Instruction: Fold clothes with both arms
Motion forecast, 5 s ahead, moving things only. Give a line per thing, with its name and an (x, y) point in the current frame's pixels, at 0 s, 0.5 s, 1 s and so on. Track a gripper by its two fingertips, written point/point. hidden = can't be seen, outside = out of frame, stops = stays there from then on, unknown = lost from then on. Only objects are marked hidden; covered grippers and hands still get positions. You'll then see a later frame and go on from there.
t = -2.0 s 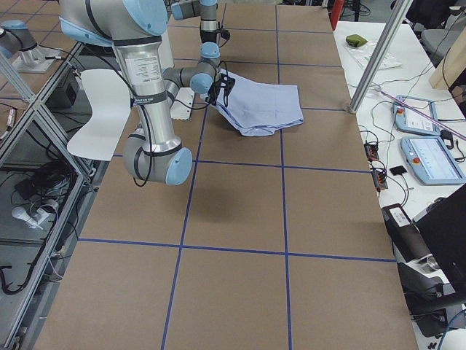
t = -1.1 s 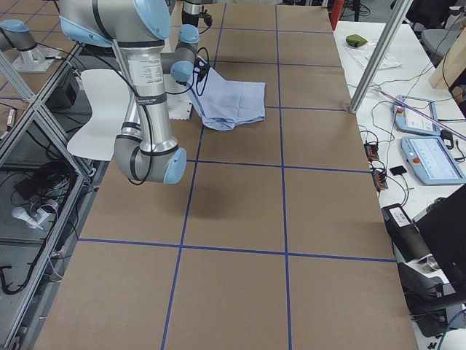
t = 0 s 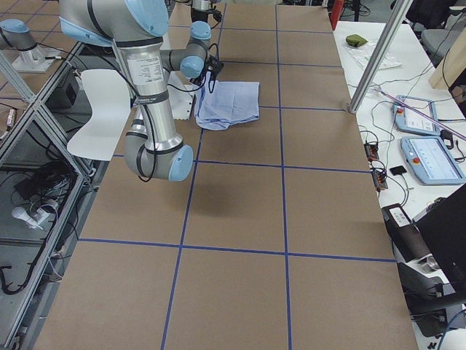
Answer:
light blue shirt: (226, 103) (231, 102) (235, 102) (239, 101) (241, 103) (242, 104) (244, 105) stops
robot's left gripper: (198, 52)/(198, 52) (220, 55)/(220, 55) (235, 61)/(235, 61) (240, 60)/(240, 60) (240, 62)/(240, 62) (241, 67)/(241, 67) (246, 70)/(246, 70) (257, 58)/(261, 62) (266, 44)/(272, 50) stops
robot's right gripper: (200, 85)/(199, 86) (221, 90)/(220, 91) (238, 92)/(238, 93) (250, 91)/(250, 91) (257, 92)/(257, 93) (262, 97)/(262, 98) (266, 99)/(265, 100) (269, 93)/(264, 102) (258, 86)/(252, 98) (256, 90)/(254, 102) (275, 92)/(276, 102)

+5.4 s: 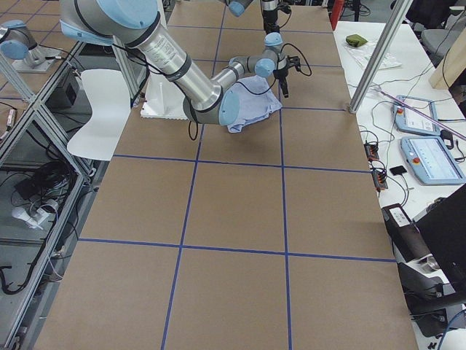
robot's left gripper: (269, 40)/(275, 46) (280, 26)/(283, 33) (292, 1)/(291, 9) outside outside outside outside stops
robot's right gripper: (284, 87)/(286, 97) (297, 88)/(301, 100) (314, 125)/(323, 140) (298, 181)/(307, 203) (275, 216)/(281, 240) (263, 232)/(266, 258) (260, 229)/(261, 254) (261, 229)/(261, 255) (256, 223)/(254, 249) (254, 217)/(251, 243) (253, 217)/(250, 244)

